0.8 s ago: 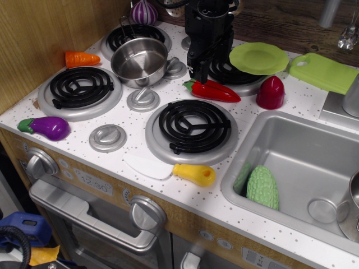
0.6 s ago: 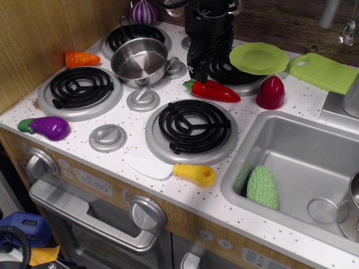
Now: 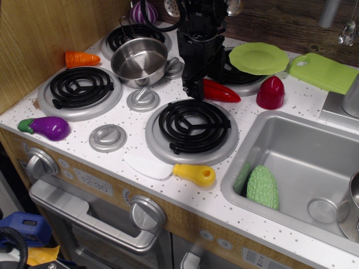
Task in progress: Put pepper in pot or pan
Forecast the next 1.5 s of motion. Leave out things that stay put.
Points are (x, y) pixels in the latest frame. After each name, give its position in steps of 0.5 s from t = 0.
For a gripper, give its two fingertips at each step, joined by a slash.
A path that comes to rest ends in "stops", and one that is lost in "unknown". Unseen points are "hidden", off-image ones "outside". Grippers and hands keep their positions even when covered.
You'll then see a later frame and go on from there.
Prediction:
red chili pepper: (212, 91) (210, 89) (201, 81) (174, 60)
black robot gripper: (197, 100)/(215, 78) (196, 98)/(206, 81) (186, 88)/(196, 73) (158, 62)/(169, 48)

